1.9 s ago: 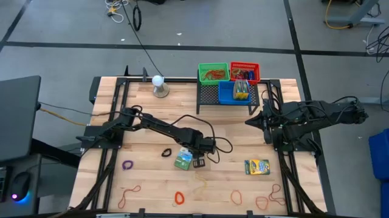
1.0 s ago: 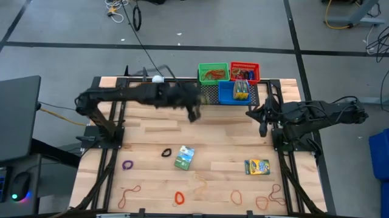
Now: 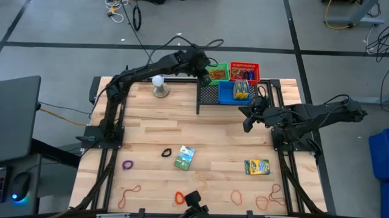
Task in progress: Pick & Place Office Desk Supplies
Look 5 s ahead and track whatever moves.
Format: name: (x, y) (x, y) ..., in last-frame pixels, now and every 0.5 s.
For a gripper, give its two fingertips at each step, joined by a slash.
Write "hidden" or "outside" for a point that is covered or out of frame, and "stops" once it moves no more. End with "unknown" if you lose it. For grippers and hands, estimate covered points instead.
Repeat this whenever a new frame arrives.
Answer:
robot's left gripper: (207, 72)/(208, 72) (206, 70)/(209, 74) (205, 65)/(210, 69) (209, 75)/(209, 76) (220, 86)/(220, 86) (227, 111)/(227, 111) (211, 117)/(211, 117) (190, 124)/(190, 125) (184, 132)/(184, 132) (184, 128)/(184, 128) (184, 126)/(184, 126)
robot's right gripper: (239, 108)/(239, 108) (239, 108)/(239, 108) (239, 108)/(239, 108) (239, 108)/(239, 108) (238, 109)/(239, 109) (238, 111)/(238, 110) (233, 120)/(234, 120) (227, 137)/(229, 134) (236, 157)/(238, 154) (252, 186)/(254, 182) (261, 201)/(261, 195)

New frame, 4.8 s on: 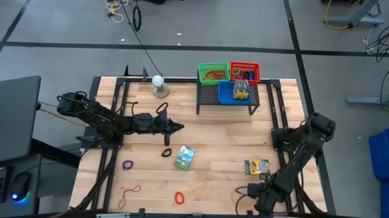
orange rubber band: hidden hidden hidden hidden hidden hidden hidden (192, 136) (193, 124) (198, 93) (204, 77)
robot's left gripper: (184, 126)/(184, 126) (184, 126)/(184, 127) (184, 130)/(184, 131) (183, 130)/(183, 130) (183, 132)/(184, 133) (189, 139)/(189, 143) (191, 132)/(193, 136) (192, 137)/(192, 138) (189, 125)/(189, 125) (194, 91)/(194, 91) (209, 69)/(209, 69)
robot's right gripper: (260, 202)/(261, 196) (259, 199)/(259, 195) (260, 198)/(260, 196) (257, 198)/(257, 198) (232, 178)/(232, 178) (206, 146)/(206, 146) (198, 135)/(198, 135) (194, 133)/(194, 133) (198, 129)/(201, 126) (222, 115)/(223, 115) (240, 109)/(240, 109)

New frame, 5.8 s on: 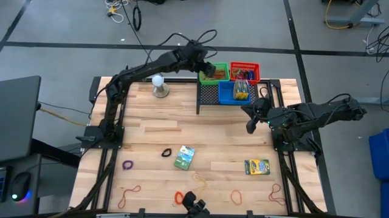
orange rubber band: (236, 197) (236, 197) (236, 197) (236, 197) (236, 197) (236, 197) (236, 197) hidden hidden hidden (215, 119)
robot's left gripper: (208, 65)/(213, 68) (212, 69)/(213, 69) (217, 92)/(217, 92) (201, 104)/(201, 104) (189, 111)/(189, 111) (190, 118)/(190, 118) stops
robot's right gripper: (241, 107)/(241, 107) (241, 107)/(241, 107) (241, 107)/(241, 107) (239, 111)/(239, 110) (228, 130)/(228, 130) (230, 161)/(231, 157) (233, 192)/(233, 185) (234, 194)/(234, 189) (234, 193)/(234, 193) (228, 177)/(228, 177) (215, 104)/(215, 104)

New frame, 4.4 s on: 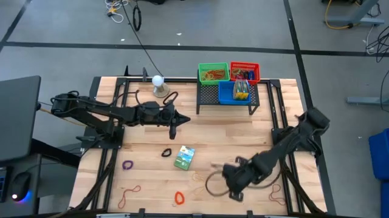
orange rubber band: hidden (216, 125) (214, 97) (212, 74) stops
robot's left gripper: (190, 119)/(190, 119) (190, 117)/(190, 117) (189, 113)/(189, 113) (187, 112)/(188, 112) (189, 119)/(189, 119) (184, 123)/(184, 123) (163, 142)/(164, 144) (169, 144)/(171, 147) (167, 146)/(169, 151) (167, 149)/(167, 153) (167, 151)/(167, 151)
robot's right gripper: (231, 185)/(231, 184) (215, 125)/(215, 125) (225, 65)/(225, 65) (218, 69)/(220, 68) (219, 71)/(224, 69) (228, 98)/(228, 97) (240, 95)/(240, 95) stops

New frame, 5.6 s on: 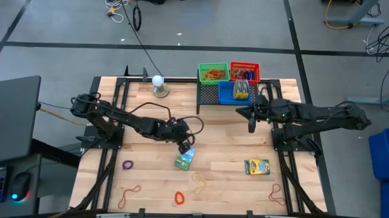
black hair tie: (191, 140) (212, 132) (221, 135) (223, 136) (223, 136) (226, 128) (244, 98) (242, 75) stops
robot's left gripper: (189, 135)/(189, 136) (210, 126)/(210, 126) (220, 131)/(220, 131) (221, 131)/(221, 131) (221, 130)/(221, 131) (213, 119)/(215, 123) (204, 118)/(204, 119) (204, 118)/(204, 118) (203, 116)/(203, 117) (203, 114)/(203, 114) (196, 128)/(196, 128)
robot's right gripper: (236, 109)/(236, 109) (233, 126)/(233, 126) (227, 135)/(228, 134) (224, 135)/(225, 134) (225, 134)/(225, 133) (227, 127)/(227, 127) (243, 99)/(244, 98) (250, 66)/(251, 66) (241, 69)/(242, 69) (243, 63)/(249, 63) (255, 82)/(255, 82)

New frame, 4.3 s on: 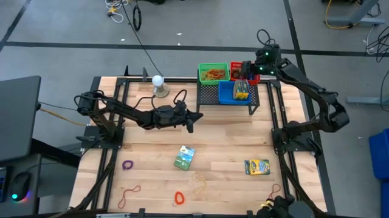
red rubber band: (128, 196) (128, 196) (128, 196) (128, 196) (128, 196) (128, 196) (128, 196) hidden (182, 144) (191, 138) (202, 131)
robot's left gripper: (203, 114)/(203, 114) (201, 120)/(201, 120) (183, 144)/(183, 145) (154, 170)/(155, 172) (139, 189)/(140, 193) (129, 190)/(130, 195) (132, 190)/(132, 192) (147, 182)/(147, 182) (179, 148)/(179, 148) (188, 131)/(188, 131) (202, 121)/(202, 121)
robot's right gripper: (241, 66)/(245, 67) (253, 69)/(255, 68) (254, 95)/(255, 95) (248, 98)/(248, 98) (243, 100)/(243, 100) (243, 100)/(243, 100) (243, 100)/(243, 100) (243, 100)/(243, 100) (243, 100)/(243, 99) (241, 107)/(241, 107) (229, 126)/(229, 124)

